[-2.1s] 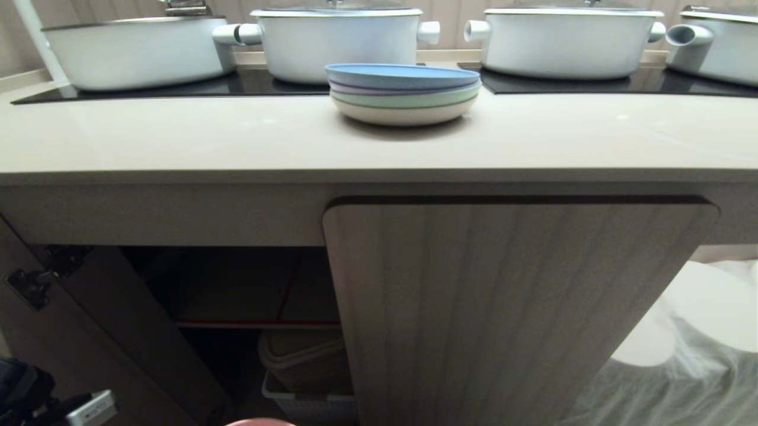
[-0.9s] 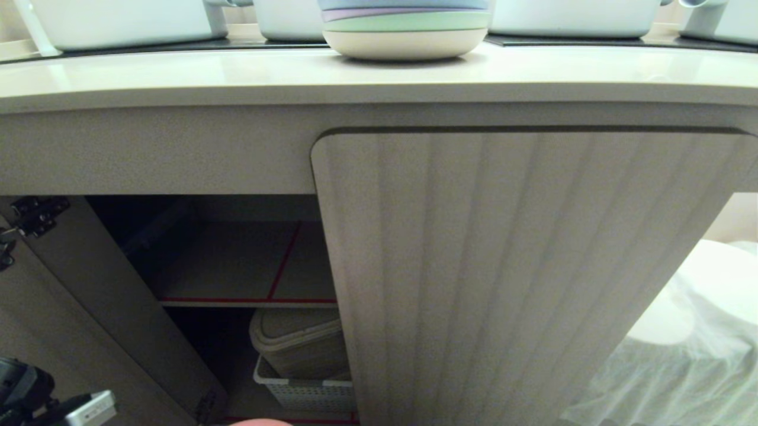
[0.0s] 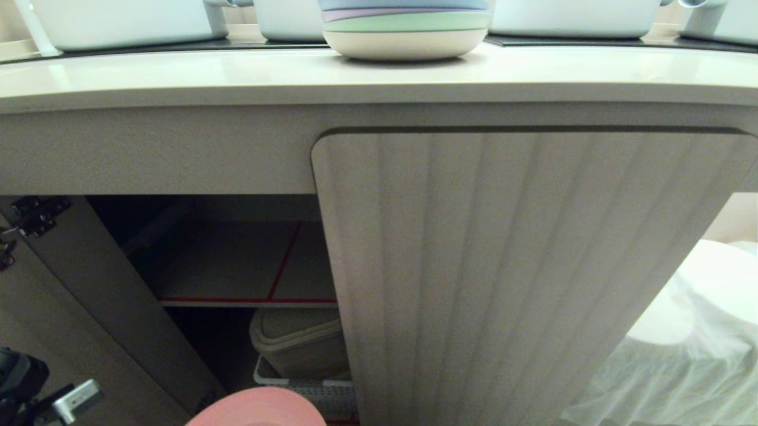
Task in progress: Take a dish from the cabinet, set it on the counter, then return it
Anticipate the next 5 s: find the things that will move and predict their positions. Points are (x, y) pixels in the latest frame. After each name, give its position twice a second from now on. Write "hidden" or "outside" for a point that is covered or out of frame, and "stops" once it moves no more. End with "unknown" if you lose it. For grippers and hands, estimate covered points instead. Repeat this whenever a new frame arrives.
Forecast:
pink plate: (256, 414) (249, 400) (243, 386) (243, 370) (243, 355) (247, 334) (251, 312) (255, 292) (259, 284) (263, 276) (265, 276)
robot's left gripper: outside outside outside outside (159, 403) (167, 386) (178, 359) (197, 332) (206, 329) (211, 315) (213, 319)

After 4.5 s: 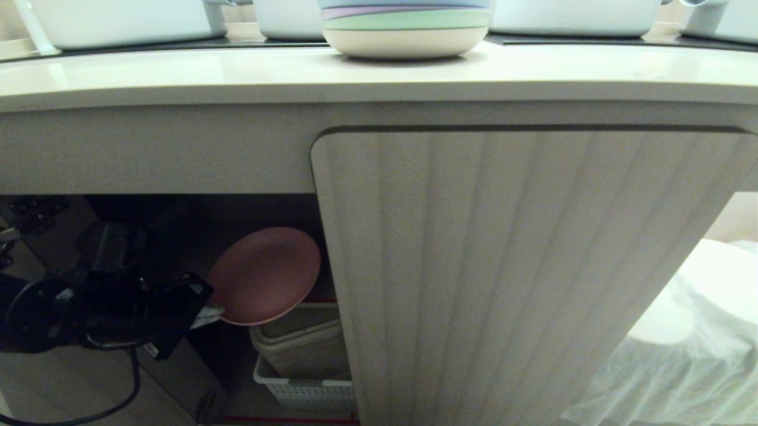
robot's left gripper: (211, 314) (213, 319) (217, 309) (218, 307) (217, 306) (219, 301) (221, 299) (224, 294) (227, 294) stops

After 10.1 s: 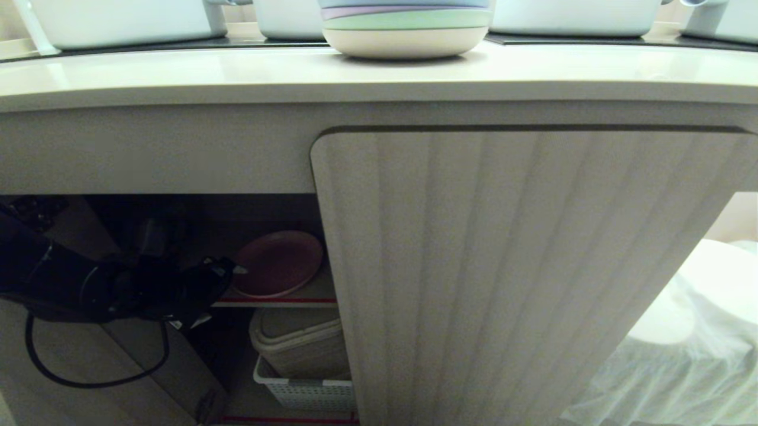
robot's left gripper: (220, 294) (217, 296) (213, 296) (209, 303) (202, 321) (196, 331) (181, 344) (159, 350) (115, 384) outside outside

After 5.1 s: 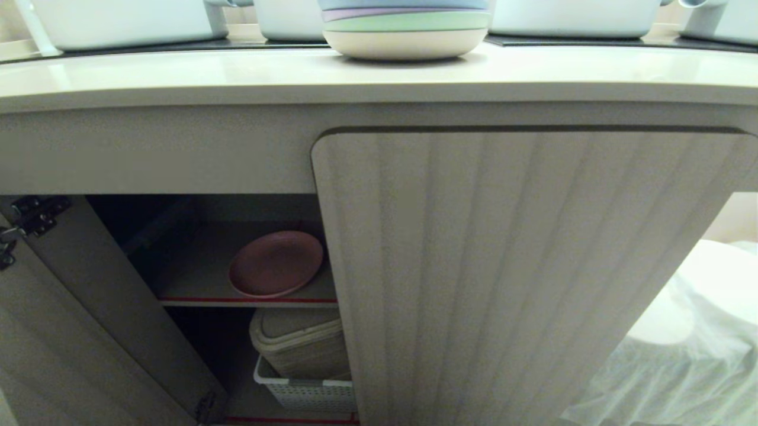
pink plate: (276, 264) (276, 264) (276, 264) (276, 264) (276, 264) (286, 264) (298, 263) (309, 263) stops

